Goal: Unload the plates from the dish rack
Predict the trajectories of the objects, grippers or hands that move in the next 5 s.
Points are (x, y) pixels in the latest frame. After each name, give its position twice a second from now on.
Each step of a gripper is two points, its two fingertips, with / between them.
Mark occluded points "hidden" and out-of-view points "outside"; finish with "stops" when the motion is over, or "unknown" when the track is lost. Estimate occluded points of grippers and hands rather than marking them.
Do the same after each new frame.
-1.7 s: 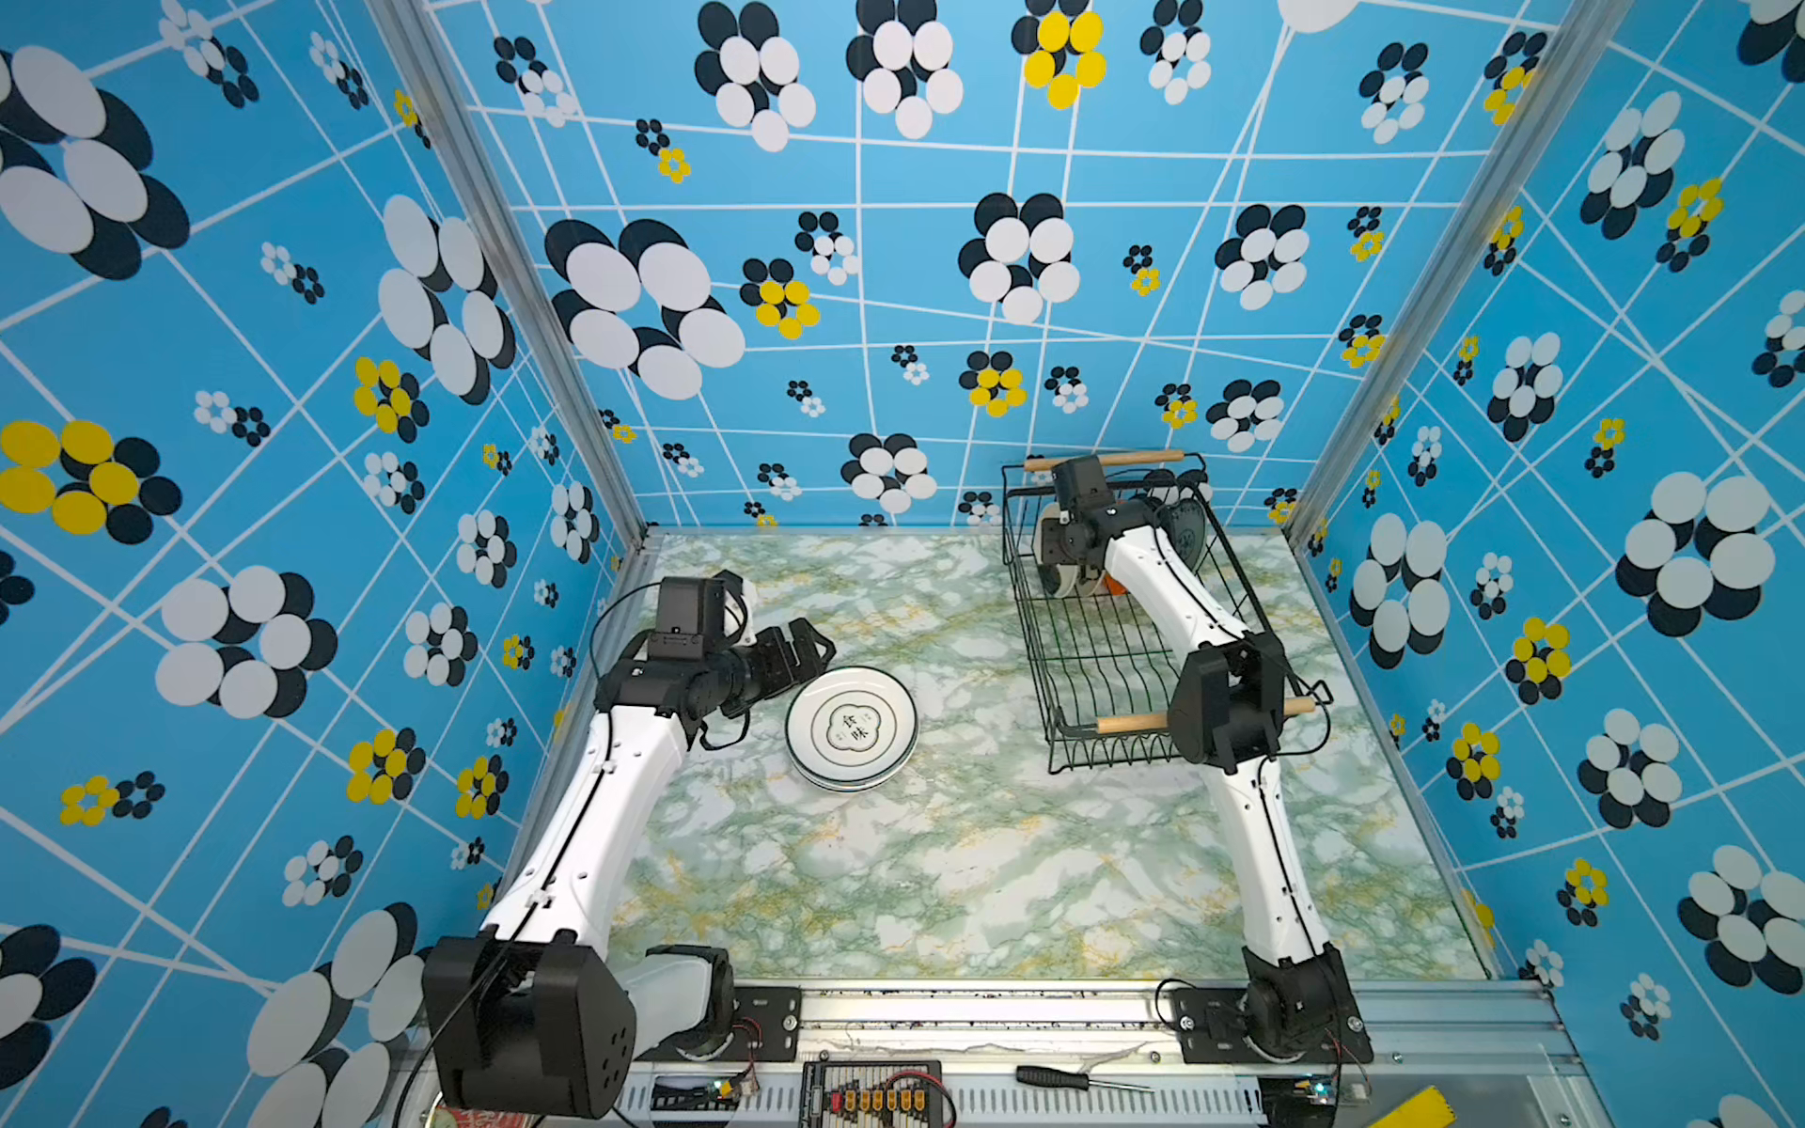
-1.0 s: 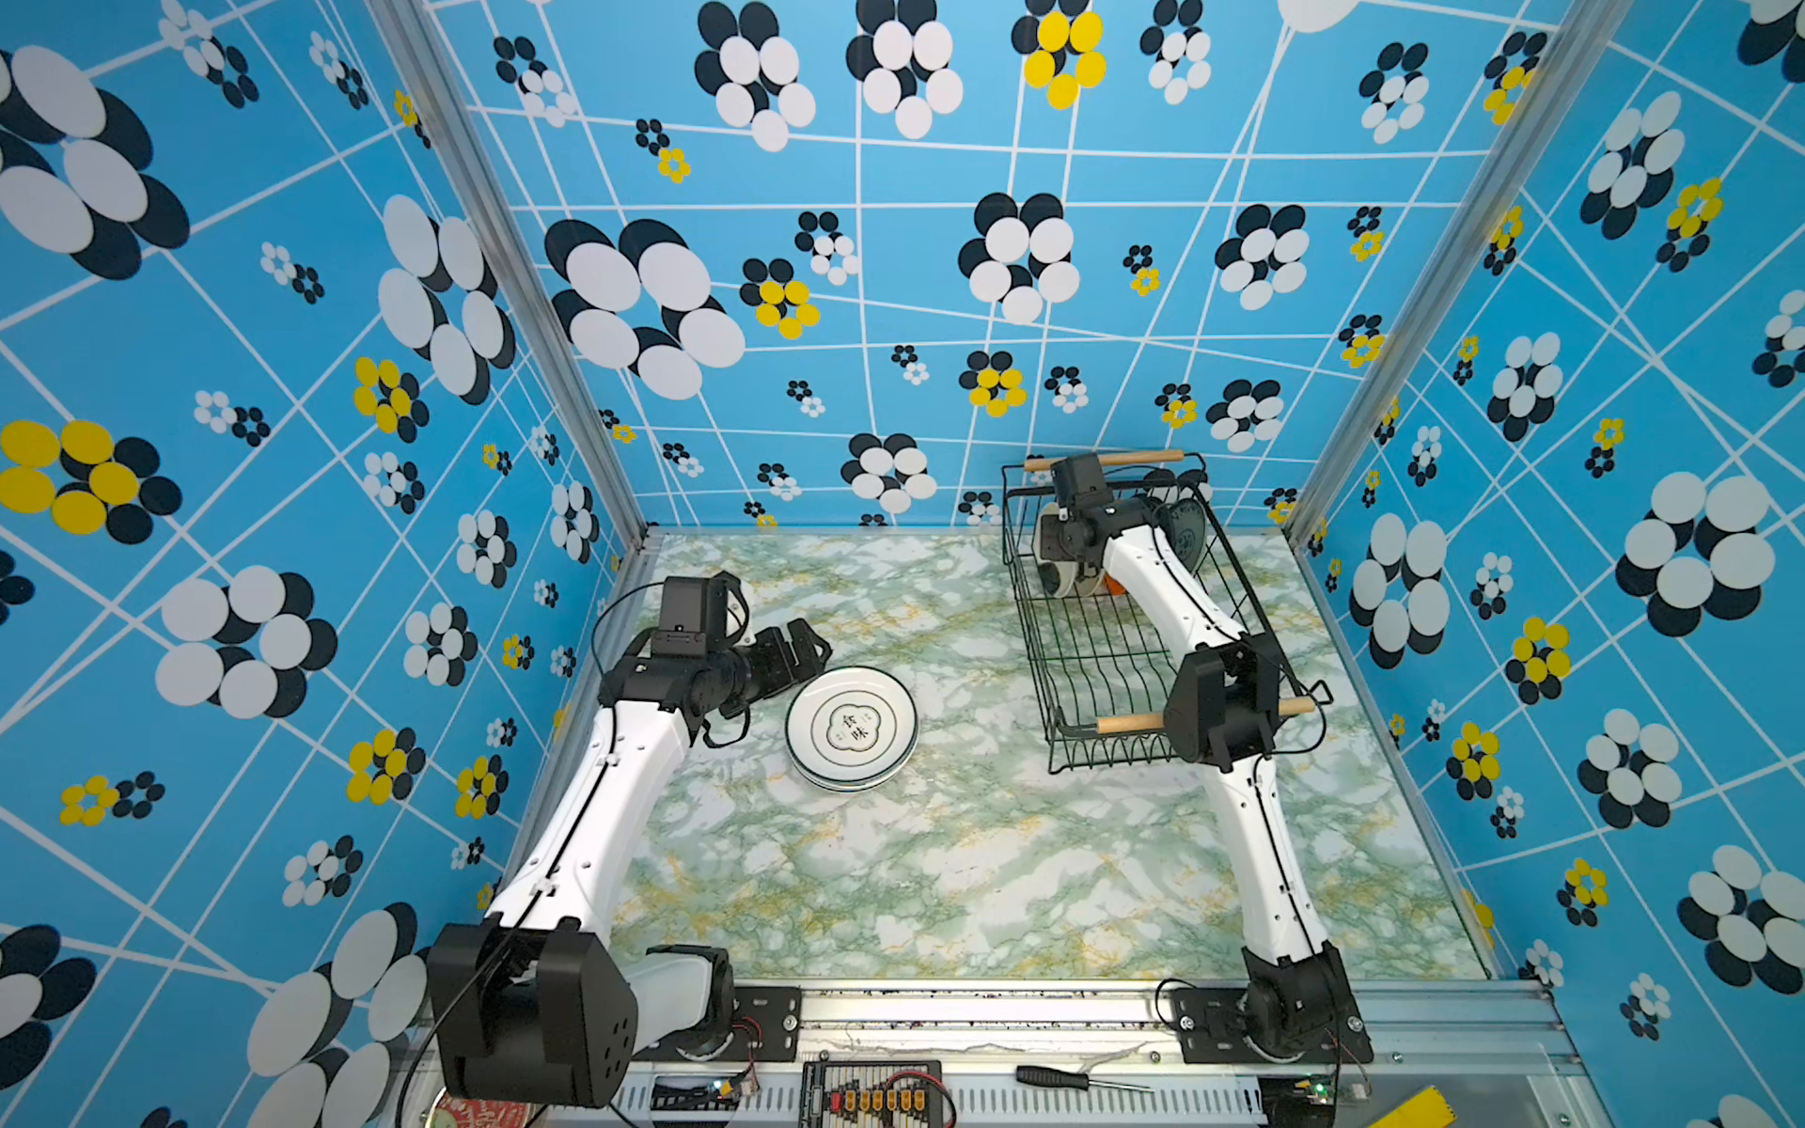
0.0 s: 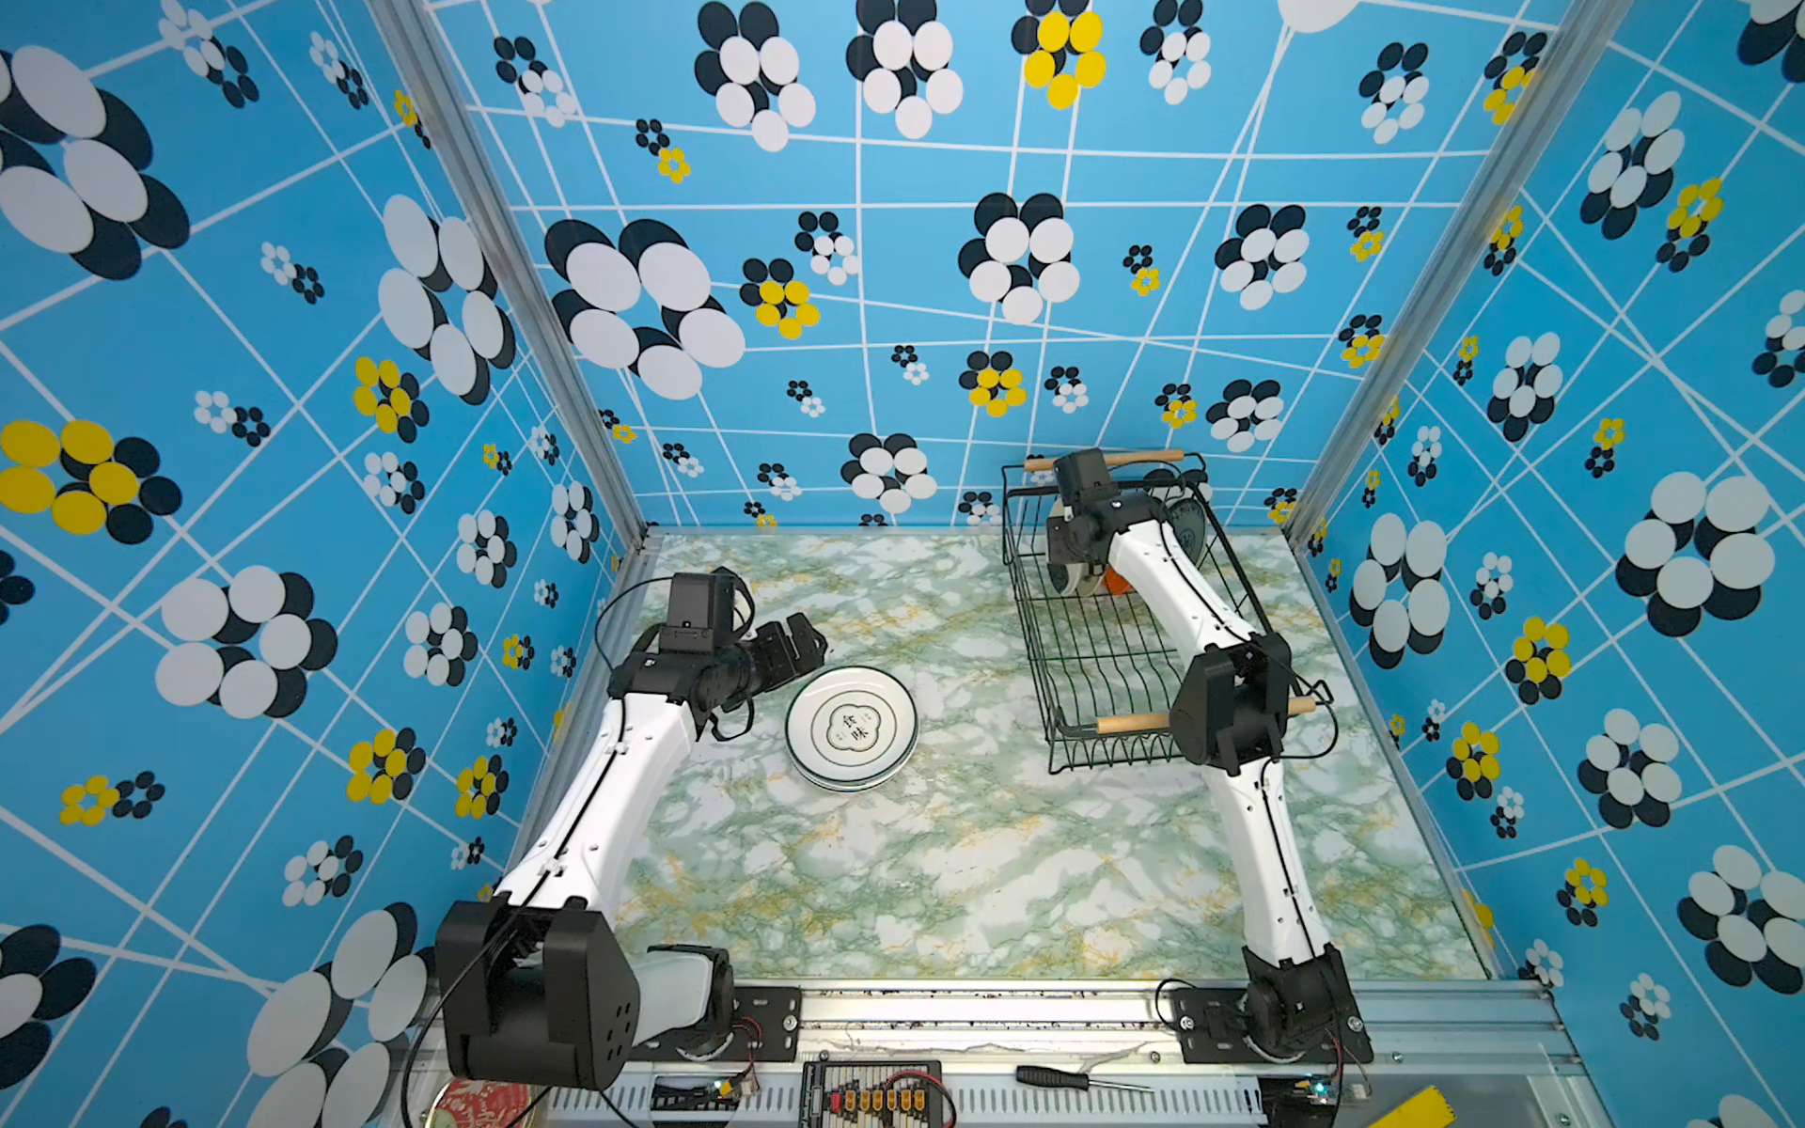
cream plate with dark patch: (1060, 544) (1063, 506) (1039, 530) (996, 582) (962, 594) (954, 593) (927, 584) (894, 573) (849, 567) (827, 579) (829, 598)
robot's left gripper: (767, 667)/(824, 639) (779, 663)/(835, 635) (819, 652)/(870, 627) (872, 634)/(916, 610) (899, 623)/(933, 600) (917, 612)/(926, 606) (921, 604)/(923, 602) (878, 600)/(880, 598) (814, 572)/(816, 570) (798, 583)/(801, 581) (800, 601)/(803, 598)
robot's right gripper: (1074, 542)/(1081, 542) (1081, 500)/(1088, 500) (1058, 526)/(1064, 528) (1007, 591)/(1011, 595) (967, 601)/(970, 605) (960, 598)/(964, 603) (953, 587)/(971, 614) (963, 563)/(1010, 596) (1061, 557)/(1137, 561) (1083, 570)/(1158, 565) (1076, 571)/(1150, 566)

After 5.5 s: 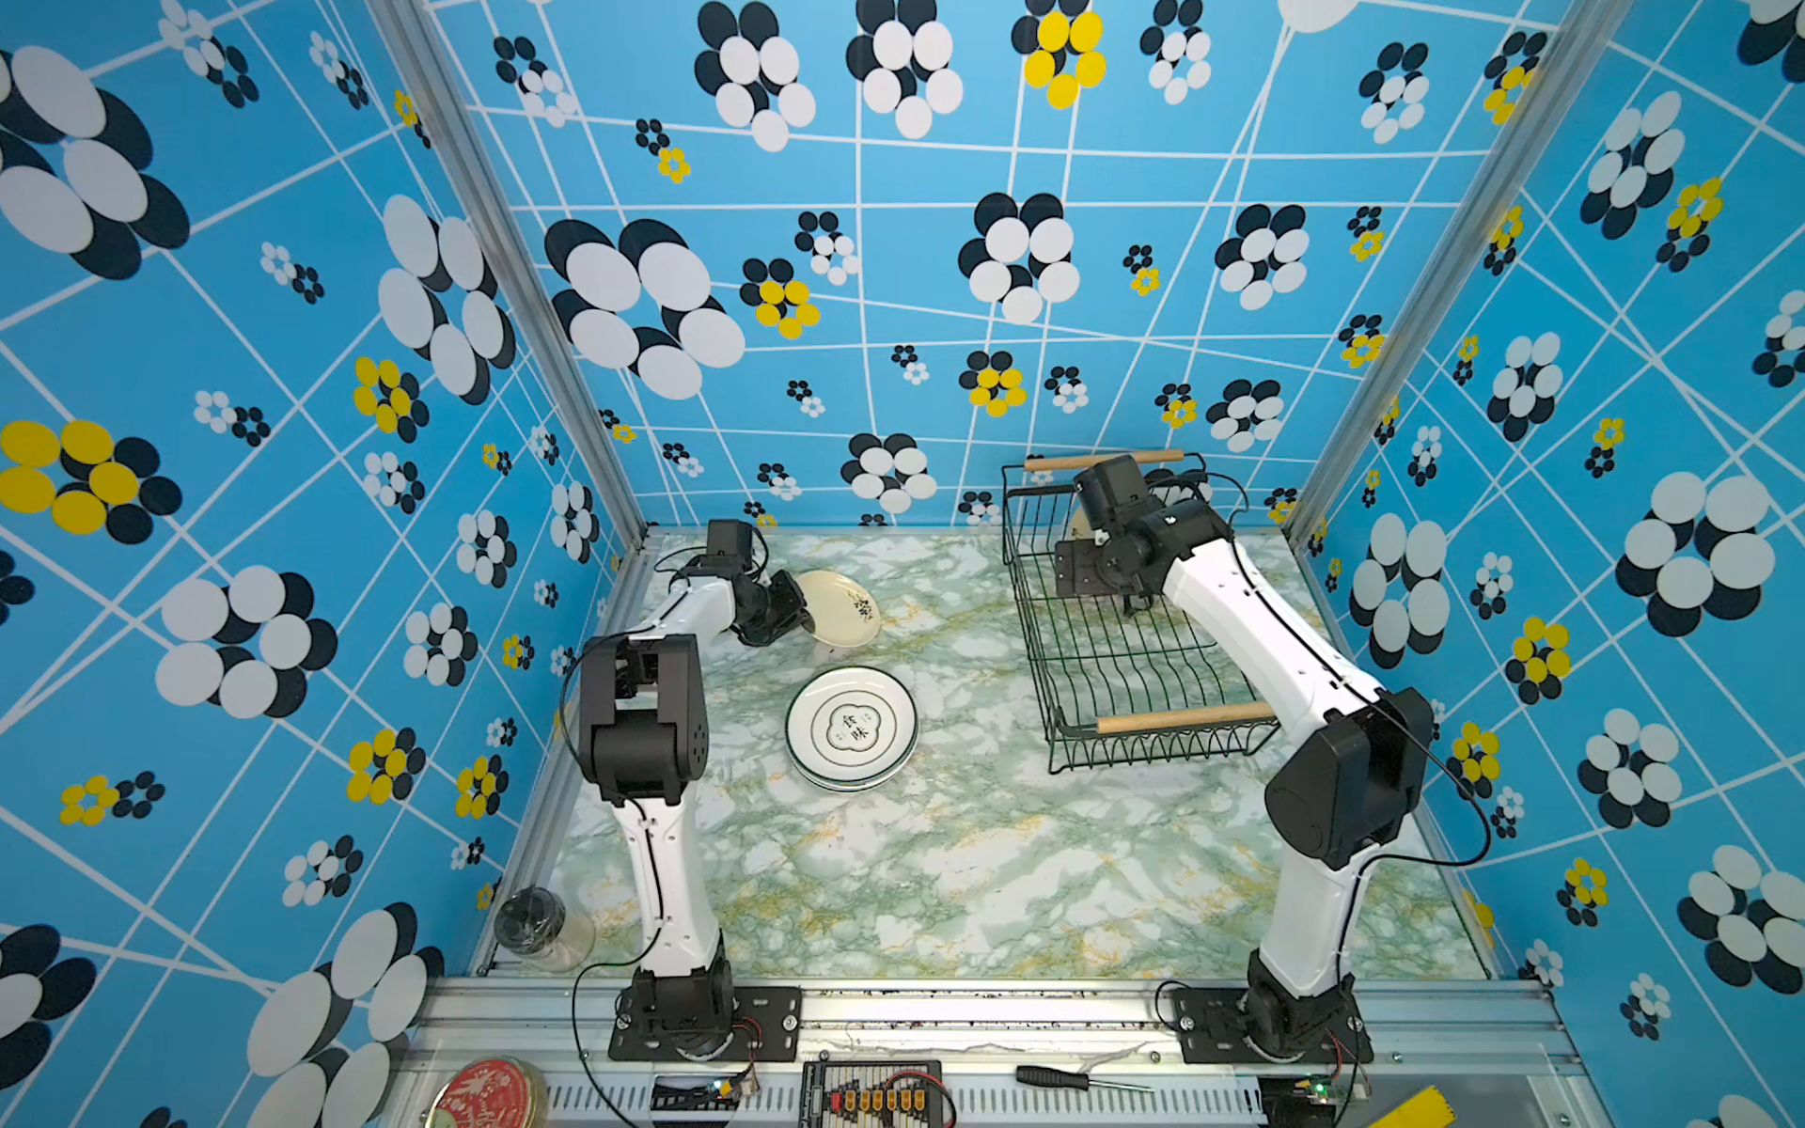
robot's left gripper: (802, 611)/(805, 608) (803, 617)/(811, 610) (797, 625)/(816, 609) (785, 638)/(814, 614) (757, 637)/(801, 602) (762, 649)/(808, 612) (768, 661)/(811, 623) (765, 666)/(808, 625) stops
robot's right gripper: (1071, 575)/(1143, 572) (1064, 580)/(1134, 581) (1067, 580)/(1137, 583) (1069, 569)/(1137, 569) (1066, 542)/(1126, 542) (1070, 525)/(1118, 525) (1078, 534)/(1115, 534) (1083, 537)/(1108, 537) (1087, 544)/(1105, 544) (1095, 544)/(1104, 543) (1102, 544)/(1107, 544)

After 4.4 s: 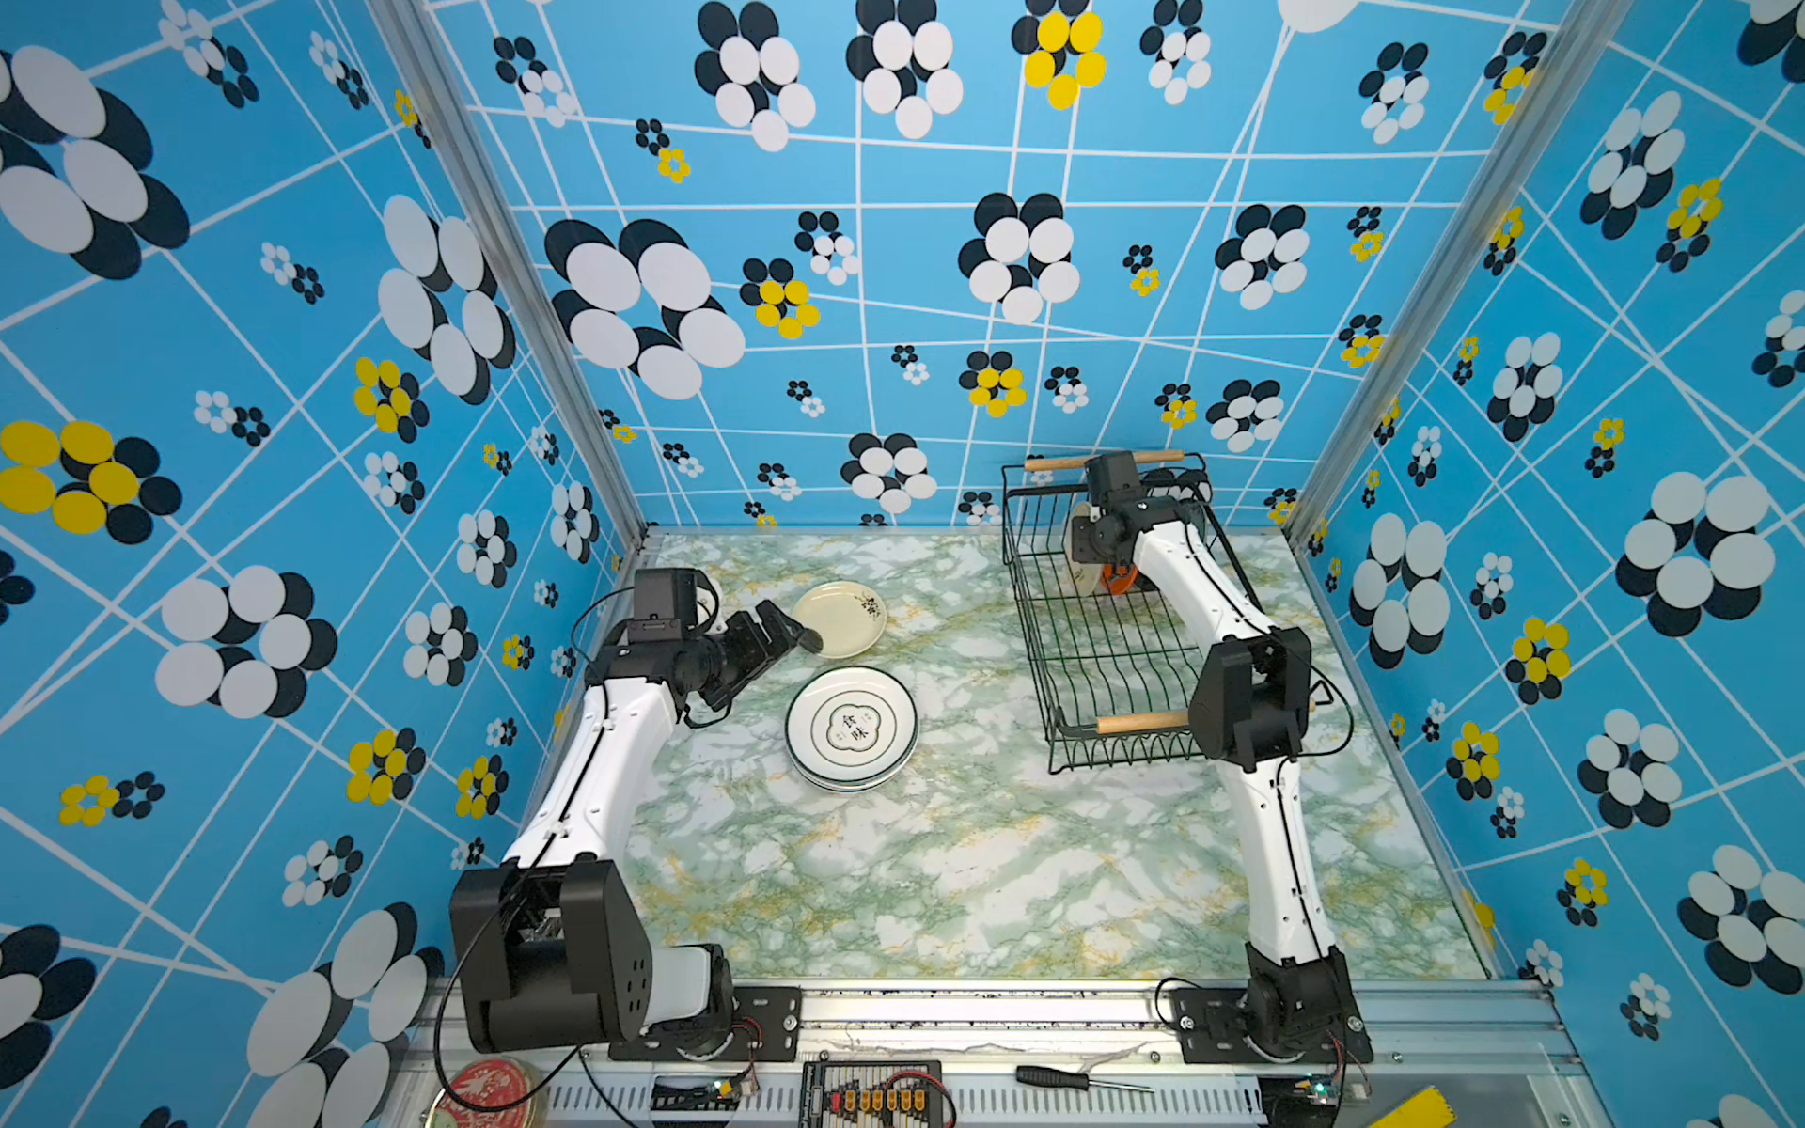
beige plate with small motifs: (1089, 547) (1096, 534) (1104, 521) (1111, 508) (1117, 536) (1083, 595) (1015, 587) (993, 589) (987, 595) (979, 598) (911, 592)
robot's left gripper: (755, 666)/(801, 627) (754, 671)/(804, 634) (760, 660)/(813, 626) (784, 658)/(834, 626) (849, 623)/(899, 600) (910, 620)/(957, 601) (934, 617)/(972, 598) (947, 609)/(969, 597) (953, 603)/(958, 600) (948, 601)/(951, 599) (879, 597)/(882, 594)
robot's right gripper: (1094, 544)/(1104, 543) (1102, 544)/(1107, 544) (1110, 538)/(1115, 538) (1132, 498)/(1138, 497) (1153, 511)/(1159, 512) (1101, 604)/(1104, 607) (1035, 597)/(1038, 601) (1011, 599)/(1014, 604) (998, 607)/(1003, 615) (986, 591)/(1005, 618) (998, 545)/(1049, 573)

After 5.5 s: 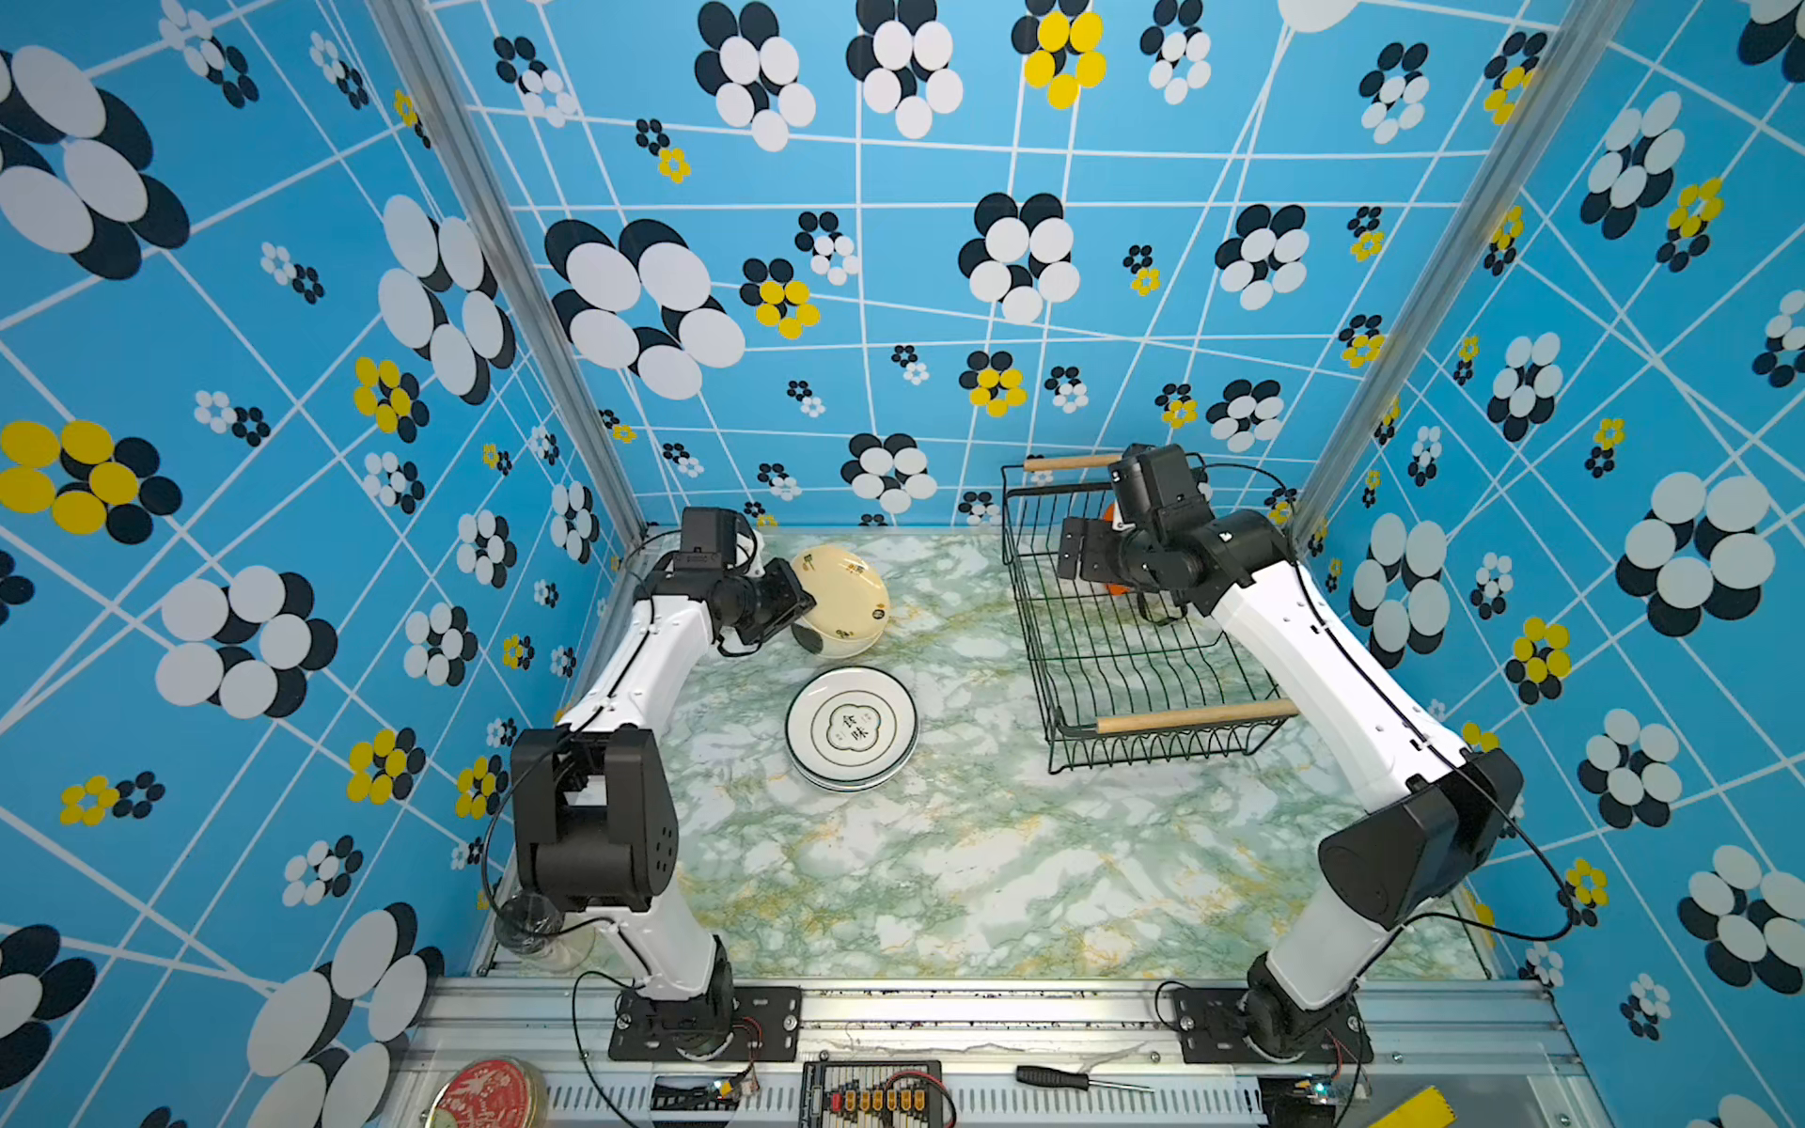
robot's left gripper: (809, 599)/(812, 597) (795, 601)/(799, 598) (798, 613)/(801, 611) (797, 617)/(805, 610) (794, 618)/(809, 606) (794, 624)/(819, 607) (786, 637)/(819, 616) (766, 630)/(810, 606) (745, 635)/(801, 604) (743, 654)/(800, 621) (748, 664)/(803, 629)
robot's right gripper: (1064, 549)/(1138, 557) (1069, 570)/(1144, 567) (1066, 571)/(1139, 568) (1063, 572)/(1136, 569) (1061, 575)/(1134, 572) (1061, 583)/(1134, 579) (1064, 583)/(1136, 579) (1099, 564)/(1169, 563) (1097, 529)/(1157, 529) (1101, 534)/(1152, 535) (1108, 544)/(1145, 544)

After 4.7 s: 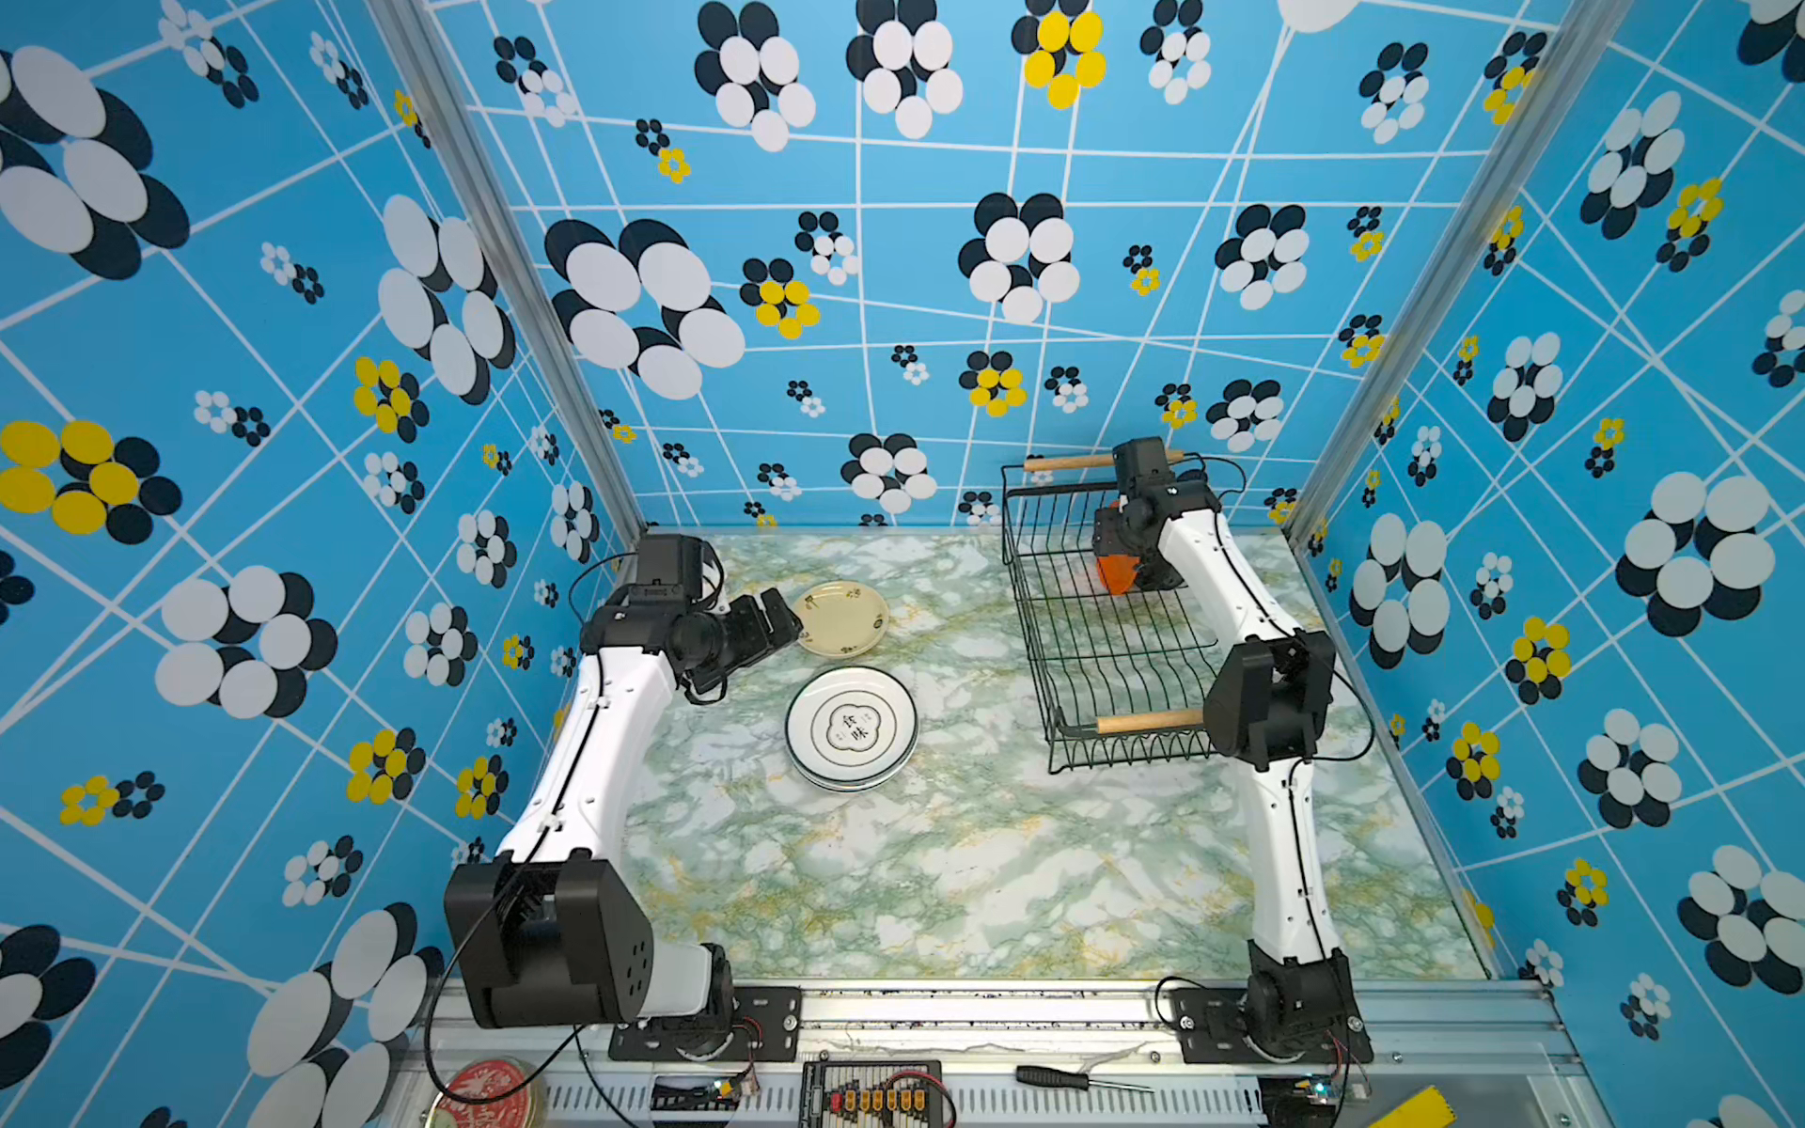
orange plate: (1120, 547) (1120, 547) (1120, 547) (1119, 547) (1118, 546) (1124, 542) (1138, 538) (1135, 552) (1086, 583) (1025, 597) (984, 602)
robot's left gripper: (743, 655)/(800, 622) (745, 659)/(801, 624) (745, 658)/(799, 619) (748, 658)/(799, 619) (748, 654)/(800, 616) (748, 655)/(801, 619) (756, 656)/(808, 623) (799, 639)/(849, 612) (853, 627)/(903, 607) (890, 617)/(936, 598) (910, 615)/(946, 596)
robot's right gripper: (1107, 539)/(1153, 539) (1109, 546)/(1140, 546) (1114, 545)/(1130, 545) (1125, 544)/(1132, 544) (1125, 544)/(1131, 544) (1134, 544)/(1139, 544) (1153, 534)/(1159, 534) (1160, 554)/(1166, 557) (1098, 609)/(1102, 613) (1035, 605)/(1038, 609) (996, 613)/(998, 618)

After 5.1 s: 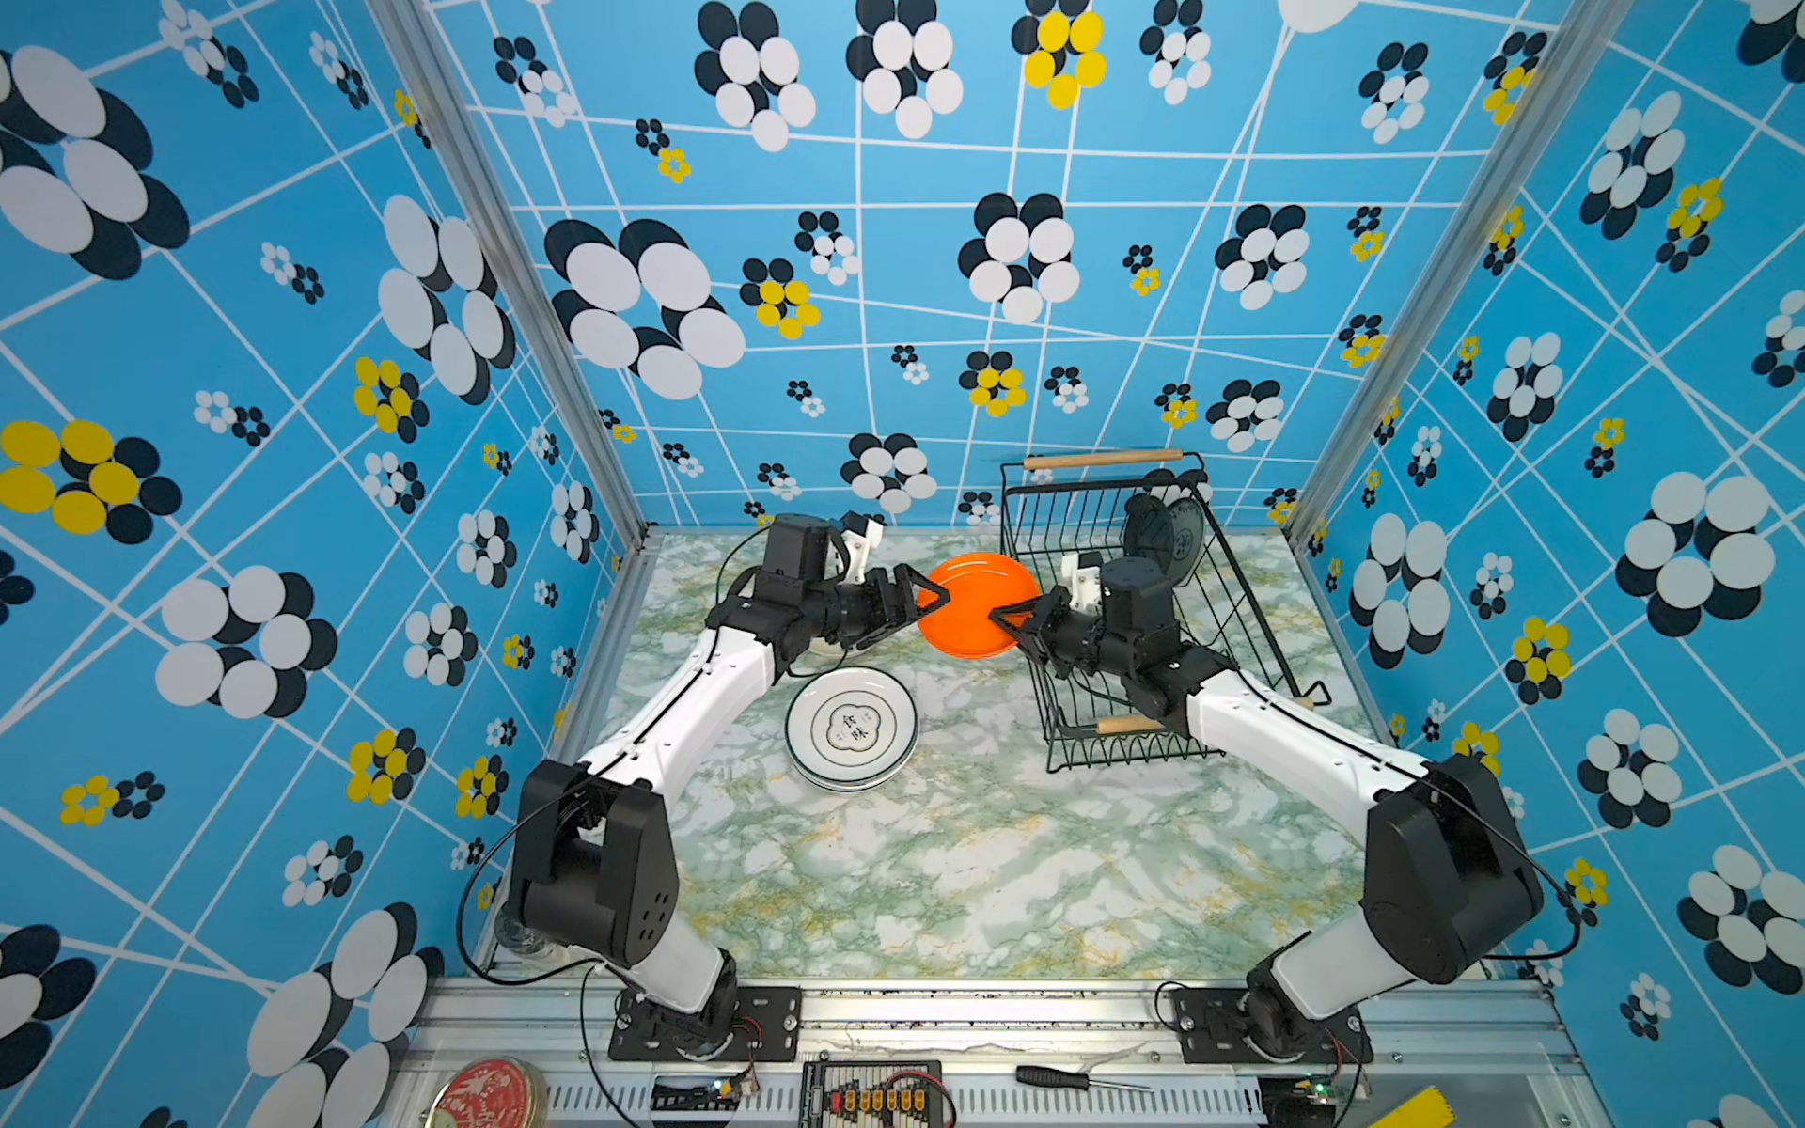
orange plate: (976, 603) (962, 598) (944, 594) (927, 591) (890, 590) (840, 592) (826, 592) (829, 600) (831, 609) stops
robot's left gripper: (913, 613)/(946, 596) (925, 609)/(943, 598) (930, 603)/(934, 601) (917, 606)/(920, 604) (845, 601)/(848, 598) (819, 597)/(823, 594) (804, 593)/(808, 591) (803, 604)/(809, 599) (797, 610)/(808, 602) (792, 621)/(809, 608) (790, 627)/(819, 611)
robot's right gripper: (991, 614)/(994, 618) (975, 607)/(977, 611) (967, 600)/(973, 611) (956, 584)/(978, 617) (998, 578)/(1058, 601) (1069, 561)/(1146, 568) (1085, 571)/(1162, 575) (1075, 588)/(1150, 592) (1068, 593)/(1141, 596) stops

